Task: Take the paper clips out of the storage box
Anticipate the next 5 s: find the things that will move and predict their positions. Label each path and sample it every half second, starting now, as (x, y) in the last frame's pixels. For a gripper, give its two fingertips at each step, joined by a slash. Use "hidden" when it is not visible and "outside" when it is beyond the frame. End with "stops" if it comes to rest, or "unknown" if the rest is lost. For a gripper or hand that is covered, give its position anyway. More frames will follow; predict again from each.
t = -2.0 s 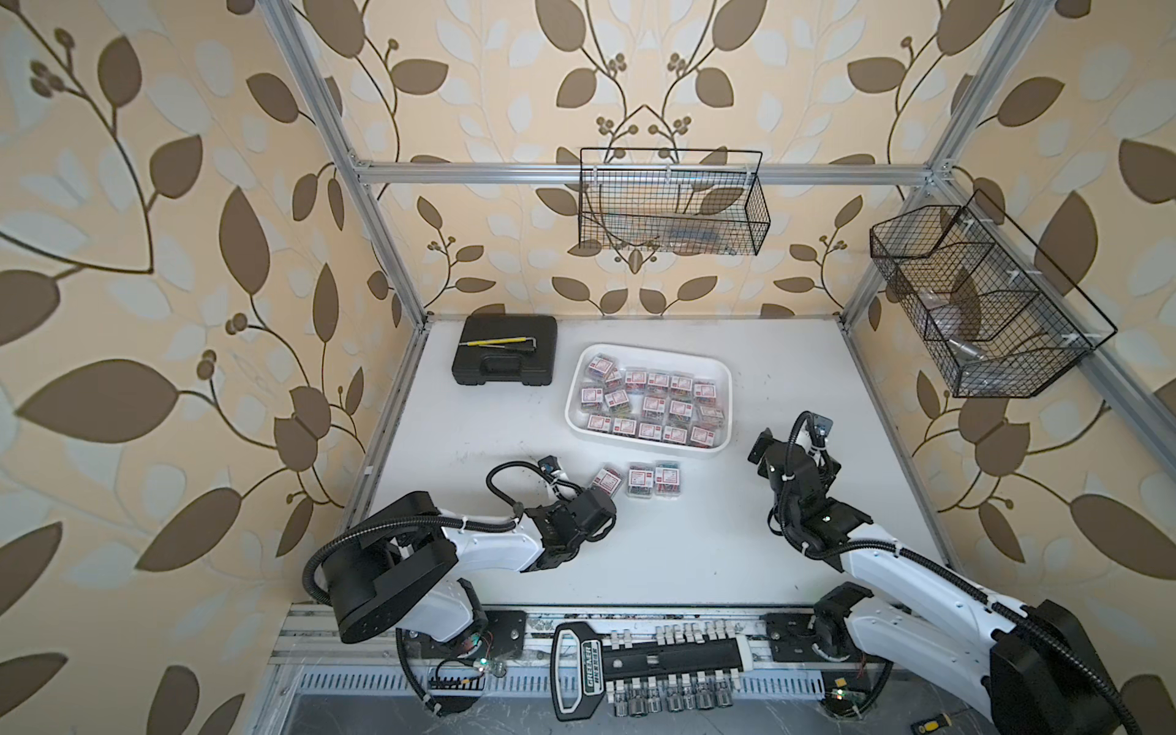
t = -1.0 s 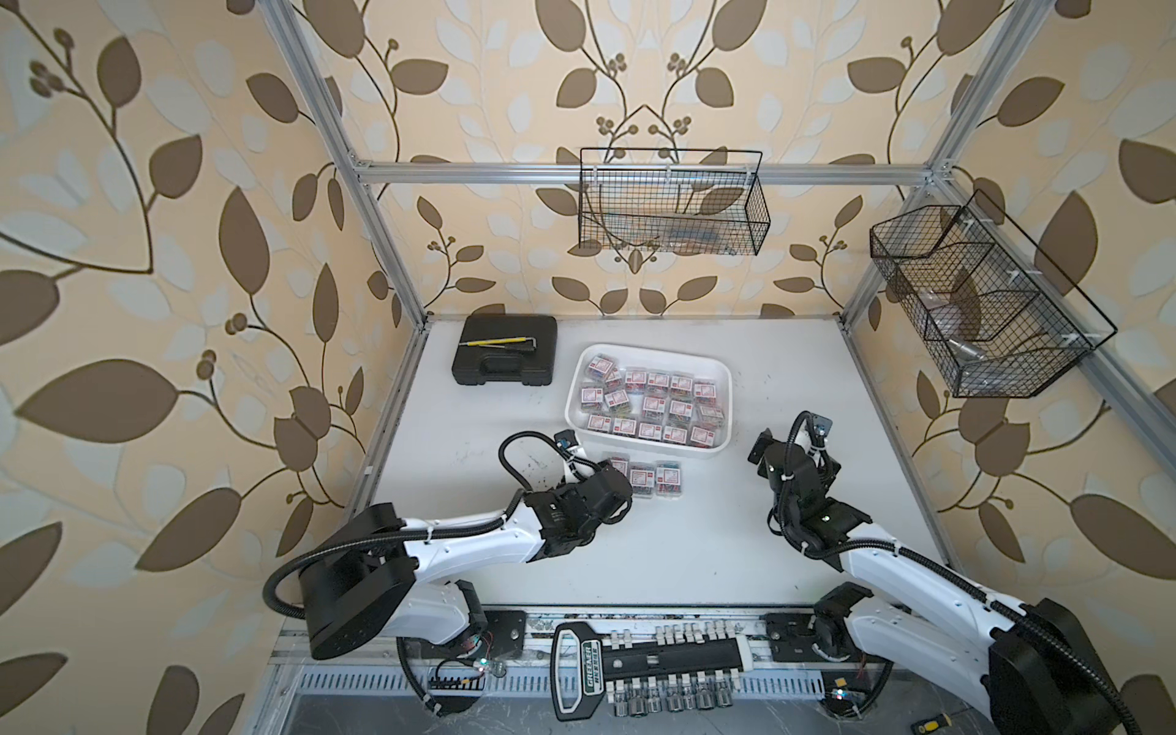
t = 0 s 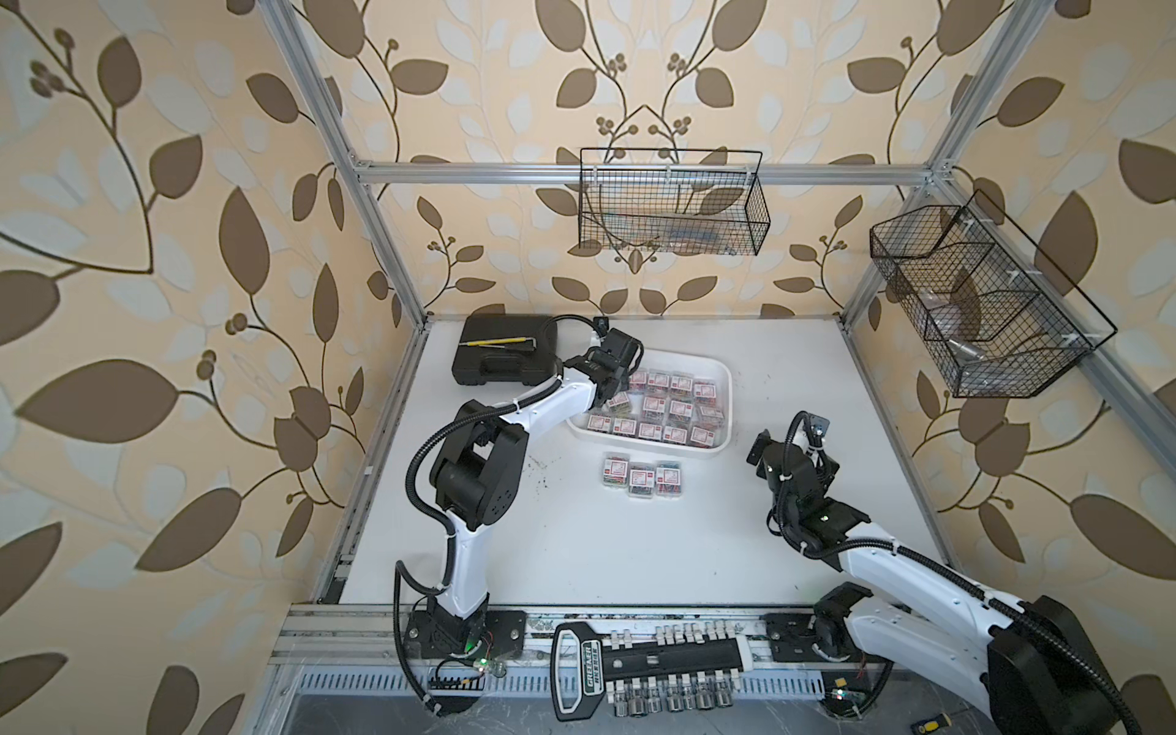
robot's left gripper: (585, 369)/(615, 369) (585, 365)/(612, 369) (589, 361)/(617, 366) (590, 362)/(610, 364) (556, 360)/(579, 358) (520, 405)/(545, 399) (528, 465)/(551, 459) (557, 470)/(580, 467) (575, 472)/(597, 470) stops
robot's right gripper: (766, 433)/(814, 451) (765, 433)/(814, 451) (764, 433)/(813, 451) (763, 433)/(812, 451) (764, 433)/(813, 451) (764, 433)/(813, 451) (763, 433)/(813, 451) (763, 433)/(813, 451) (763, 433)/(813, 451) (763, 433)/(812, 451) (740, 424)/(788, 437)

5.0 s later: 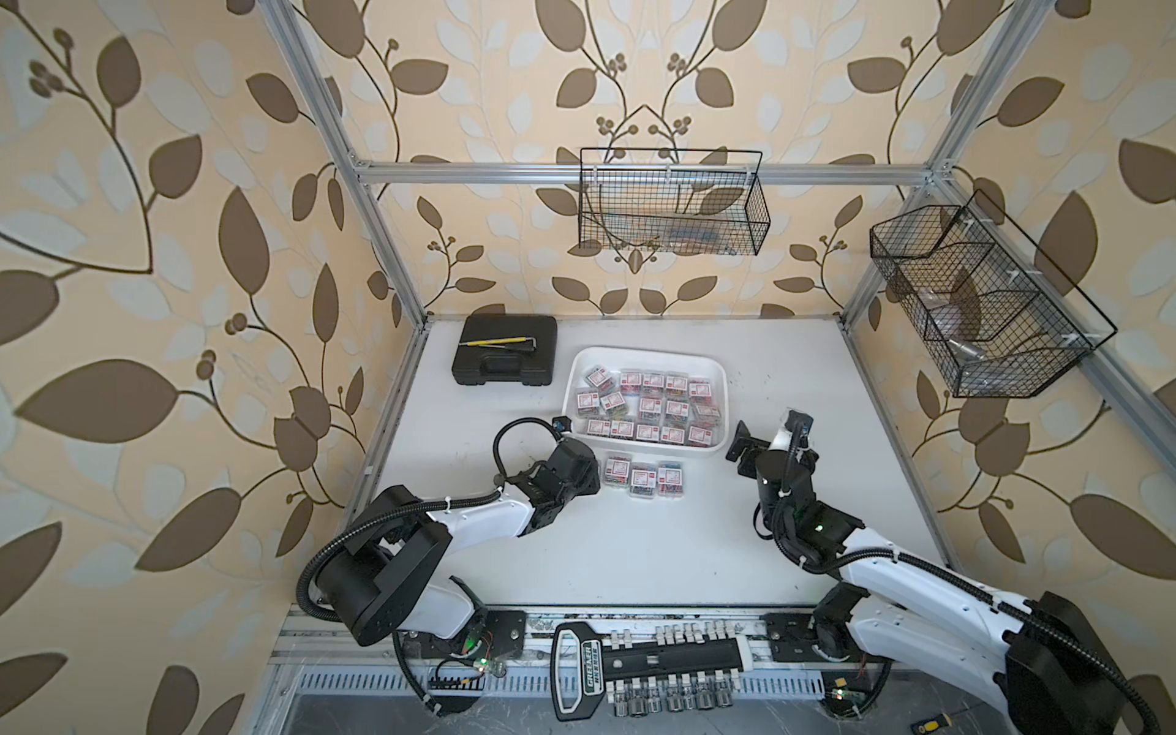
robot's left gripper: (573, 466)/(596, 464) (576, 472)/(592, 468) (577, 469)/(595, 465) (565, 462)/(586, 457) (559, 463)/(582, 458) (553, 443)/(582, 438) (577, 374)/(607, 371) (580, 378)/(607, 377) (577, 380)/(608, 379) (575, 377)/(610, 375) (580, 377)/(600, 374)
robot's right gripper: (740, 424)/(788, 437) (643, 402)/(690, 398) (614, 386)/(661, 375) (595, 384)/(642, 367) (607, 388)/(655, 374) (660, 380)/(709, 382) (701, 397)/(744, 407) (696, 398)/(736, 406) (620, 355)/(666, 347) (624, 357)/(672, 349) (628, 355)/(675, 350)

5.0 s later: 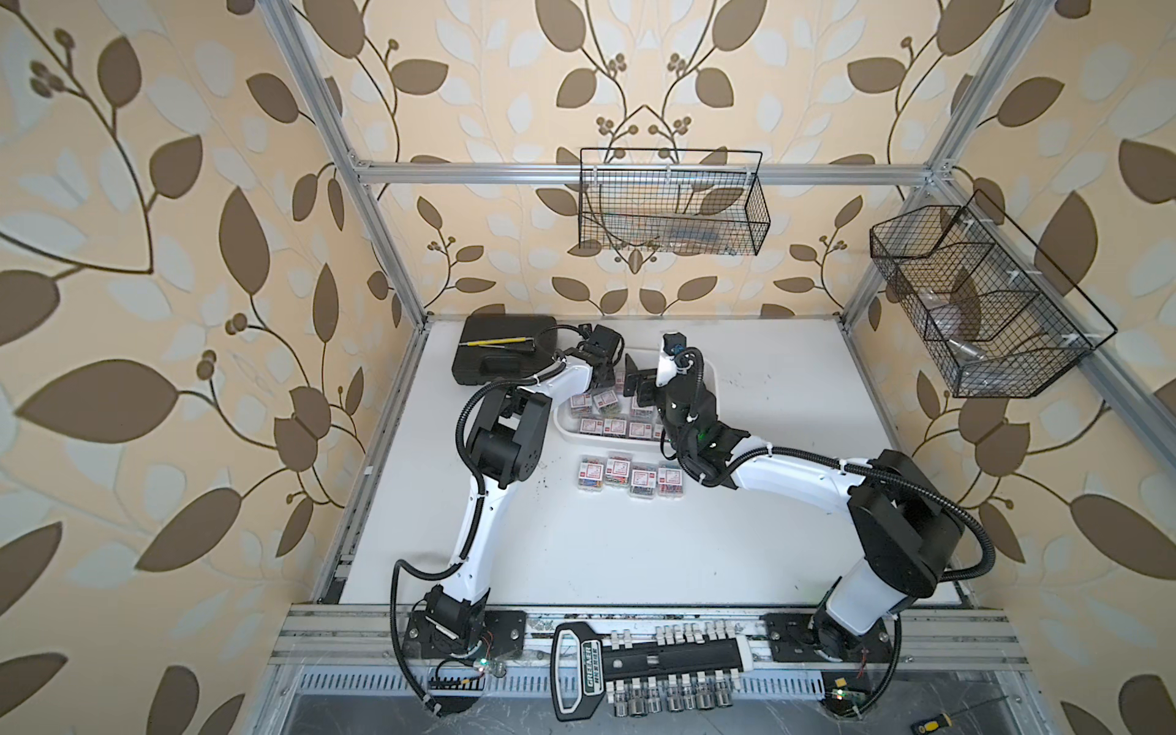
robot's left gripper: (580, 377)/(600, 374) (577, 375)/(597, 372) (568, 358)/(591, 353) (541, 399)/(565, 394) (521, 465)/(545, 460) (539, 478)/(562, 475) (550, 476)/(573, 475) (547, 475)/(570, 474) (545, 468)/(571, 466) (543, 463)/(570, 461) (535, 469)/(557, 465)
robot's right gripper: (628, 355)/(675, 350) (625, 367)/(671, 359) (622, 359)/(668, 349) (623, 356)/(669, 347) (672, 373)/(716, 376) (694, 392)/(735, 401) (697, 395)/(737, 406) (698, 396)/(738, 408) (699, 398)/(740, 411) (699, 402)/(740, 416) (656, 378)/(693, 384)

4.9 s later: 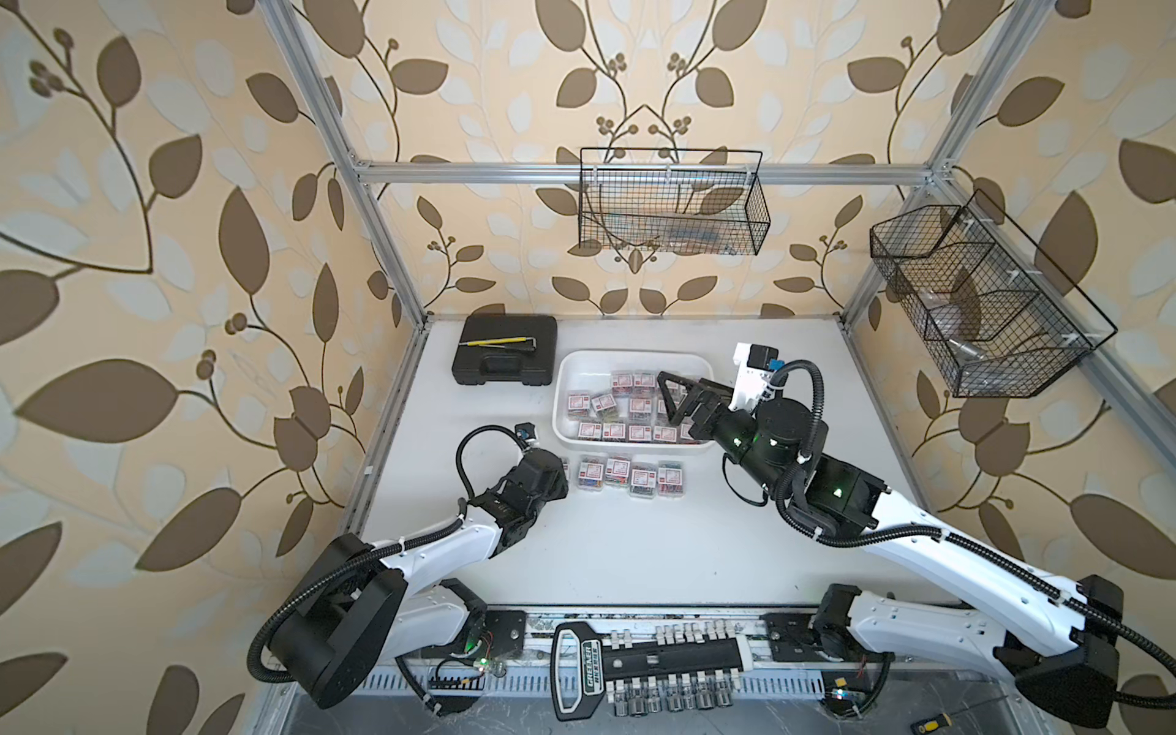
robot's left gripper: (536, 468)/(559, 464) (549, 463)/(565, 460) (554, 461)/(573, 457) (525, 453)/(554, 447) (499, 442)/(532, 434) stops
robot's right gripper: (660, 377)/(697, 383) (655, 389)/(692, 394) (687, 393)/(724, 404) (673, 393)/(707, 399) (684, 412)/(719, 417) (686, 413)/(720, 417) (705, 406)/(738, 411) (669, 412)/(702, 414) (671, 414)/(706, 419) (653, 415)/(686, 418) (678, 392)/(711, 396)

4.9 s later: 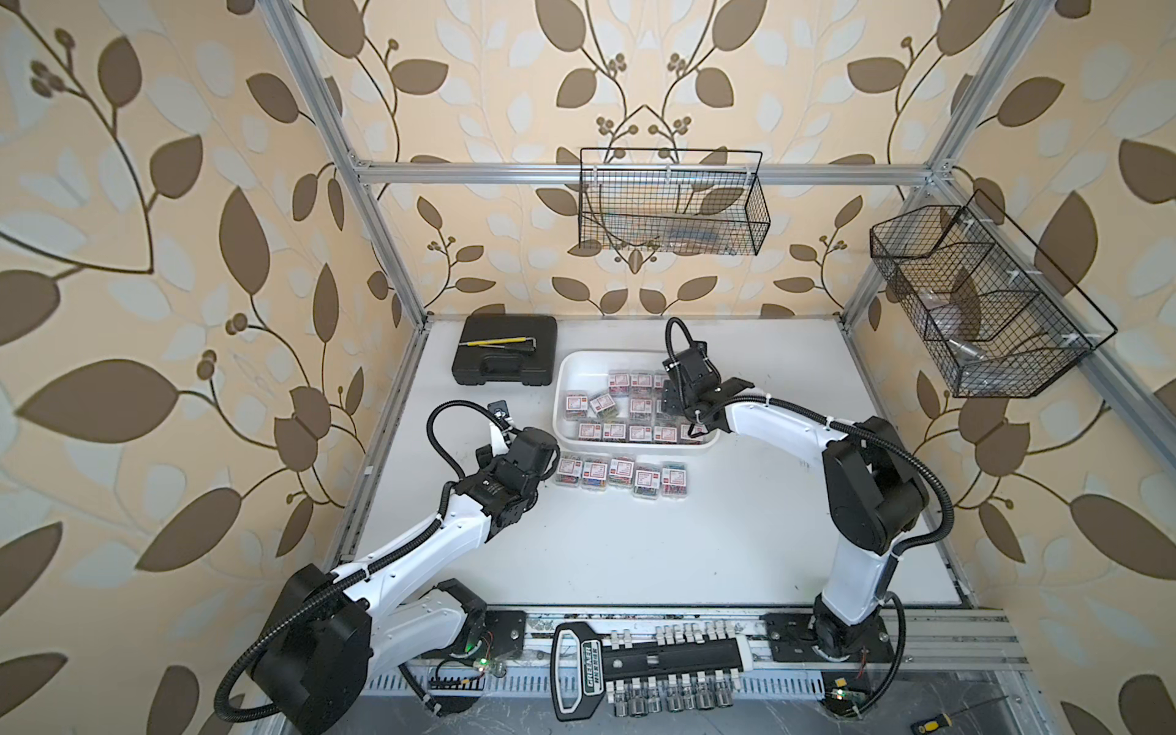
clear paper clip box: hidden (691, 412) hidden hidden hidden hidden (748, 469) (720, 496) (707, 499) (707, 487) (706, 485)
robot's right gripper: (670, 394)/(703, 398) (677, 405)/(710, 408) (675, 409)/(708, 413) (674, 405)/(705, 411) (683, 403)/(704, 407) (708, 391)/(732, 396) (739, 466)/(762, 473) (712, 493)/(735, 498) (695, 500)/(716, 505) (703, 484)/(725, 492) (698, 481)/(721, 490)

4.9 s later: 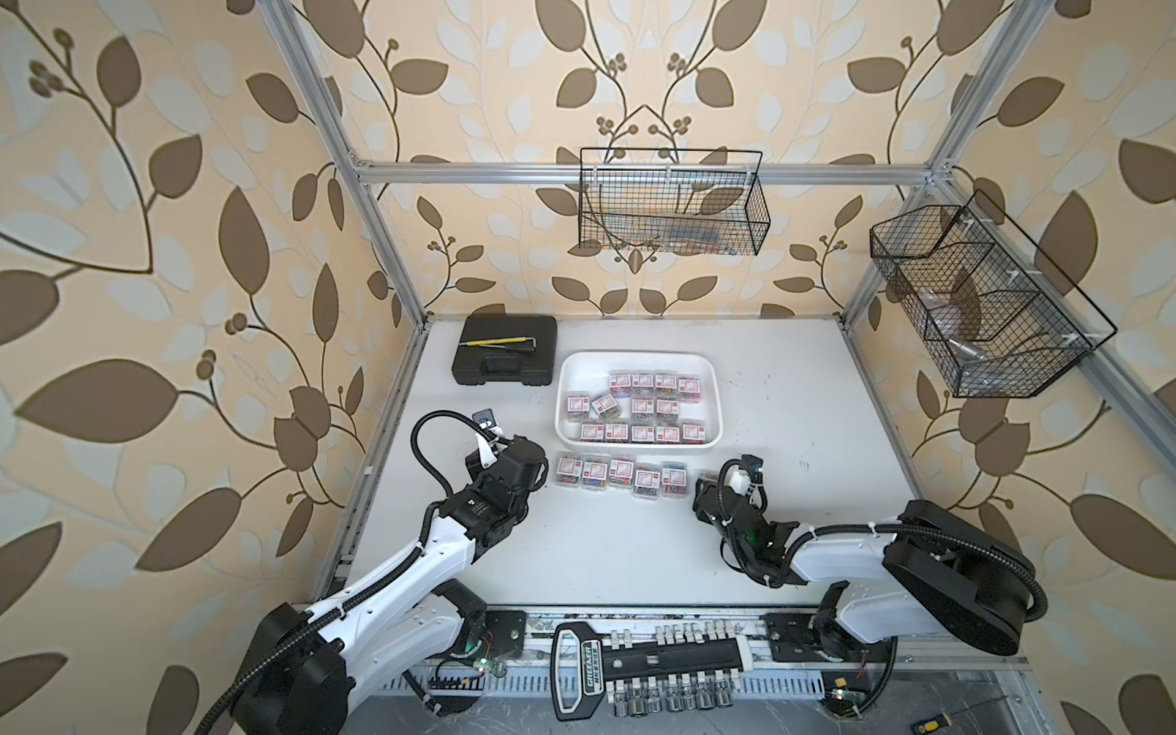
robot's right gripper: (699, 482)/(722, 491) (691, 476)/(715, 484) (684, 475)/(706, 483) (713, 448)/(736, 458) (705, 388)/(731, 397) (677, 385)/(702, 388) (682, 383)/(706, 385) (677, 380)/(703, 382) (683, 385)/(709, 388) stops

